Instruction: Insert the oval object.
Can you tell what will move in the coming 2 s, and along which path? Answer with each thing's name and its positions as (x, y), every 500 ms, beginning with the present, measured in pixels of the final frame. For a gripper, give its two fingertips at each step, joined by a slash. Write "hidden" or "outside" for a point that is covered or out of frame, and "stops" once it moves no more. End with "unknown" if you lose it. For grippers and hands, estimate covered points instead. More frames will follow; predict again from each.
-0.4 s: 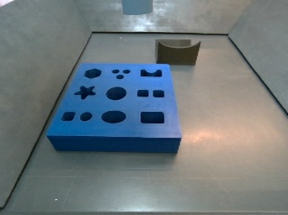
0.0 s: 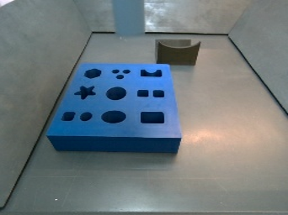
light blue oval peg: (129, 15) (112, 40) (105, 77) (107, 89) (107, 99)
robot gripper: outside (91, 39)/(132, 36) (86, 77)/(121, 78) (89, 90)/(121, 92) (91, 100)/(119, 103)

